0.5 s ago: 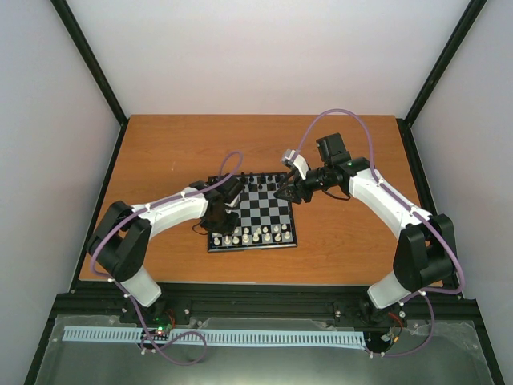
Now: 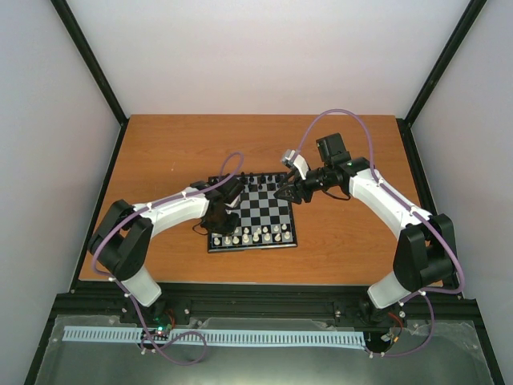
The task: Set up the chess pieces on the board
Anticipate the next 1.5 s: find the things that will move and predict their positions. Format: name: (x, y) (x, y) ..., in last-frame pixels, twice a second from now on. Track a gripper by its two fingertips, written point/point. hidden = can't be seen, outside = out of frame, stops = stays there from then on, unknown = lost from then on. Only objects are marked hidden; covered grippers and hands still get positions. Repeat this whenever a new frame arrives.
robot's left gripper: (223, 231)/(230, 233) (214, 199)/(230, 204) (172, 173)/(207, 176) (162, 180)/(197, 181)
robot's right gripper: (275, 195)/(280, 186) (299, 172)/(314, 159) (339, 164)/(372, 156) (347, 179)/(381, 173)

